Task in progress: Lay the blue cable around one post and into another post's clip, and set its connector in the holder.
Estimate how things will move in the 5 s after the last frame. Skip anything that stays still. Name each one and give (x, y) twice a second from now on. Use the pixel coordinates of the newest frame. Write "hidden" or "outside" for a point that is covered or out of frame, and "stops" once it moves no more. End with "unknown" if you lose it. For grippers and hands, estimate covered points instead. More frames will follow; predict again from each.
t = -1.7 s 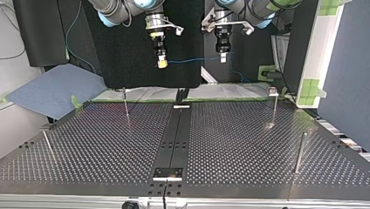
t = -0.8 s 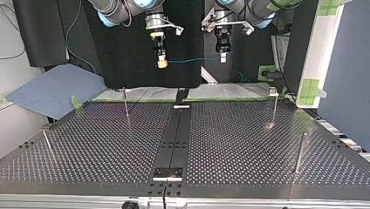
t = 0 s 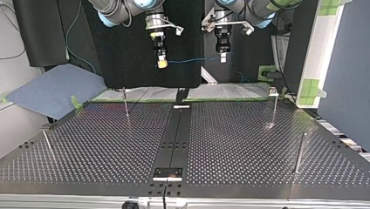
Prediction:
blue cable: (215, 58) (215, 58) (215, 58) (215, 58) (215, 58) (216, 55) (214, 55) (216, 58) (219, 66) (221, 74) (223, 82)
robot's left gripper: (223, 60) (223, 60) (223, 60) (223, 61) (223, 61) (224, 57) (222, 56) (225, 59) (234, 66) (242, 73) (255, 80)
robot's right gripper: (165, 66) (165, 66) (165, 66) (166, 63) (166, 61) (166, 61) (166, 61) (170, 67) (168, 71) (166, 83) (168, 94)

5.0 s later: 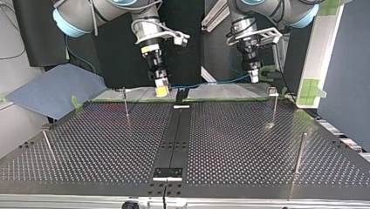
blue cable: (223, 82) (234, 89) (245, 100) (250, 106) (254, 115) (265, 125) (268, 131) (265, 136) (262, 139) (256, 141) (250, 145)
robot's left gripper: (255, 80) (274, 93) (307, 107) (336, 112) (336, 129) (362, 152) (368, 157) (354, 162) (346, 162) (337, 158) (325, 153)
robot's right gripper: (168, 94) (175, 98) (184, 107) (187, 114) (188, 116) (190, 122) (197, 128) (195, 132) (192, 135) (183, 138) (172, 137)

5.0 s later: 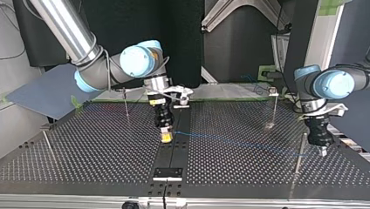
blue cable: (250, 145) (246, 141) (243, 138) (239, 135) (233, 131) (228, 127) (224, 122) (218, 115) (216, 113) stops
robot's left gripper: (325, 153) (321, 151) (310, 152) (312, 148) (301, 148) (298, 148) stops
robot's right gripper: (172, 137) (169, 125) (164, 116) (157, 108) (145, 101) (133, 93) (113, 82) (98, 65) (91, 66) (88, 68) (93, 65)

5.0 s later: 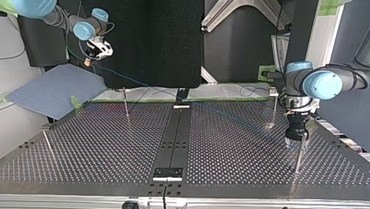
blue cable: (216, 111) (217, 109) (219, 105) (220, 99) (221, 98) (221, 99) (223, 98) (224, 98) (225, 99) stops
robot's left gripper: (298, 147) (298, 147) (298, 147) (297, 147) (297, 147) (297, 146) (298, 144) (300, 137) (298, 121) (292, 114) (295, 106)
robot's right gripper: (93, 65) (101, 61) (103, 61) (101, 64) (95, 75) (87, 80) (94, 77) (98, 76) stops

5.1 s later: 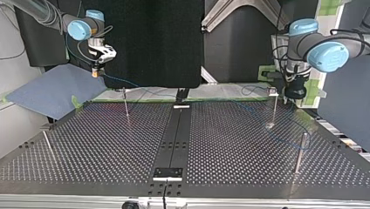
robot's left gripper: (295, 103) (310, 111) (340, 120) (363, 126) (326, 116) (316, 104) (314, 102) (320, 96) (320, 96) (326, 93) (325, 92)

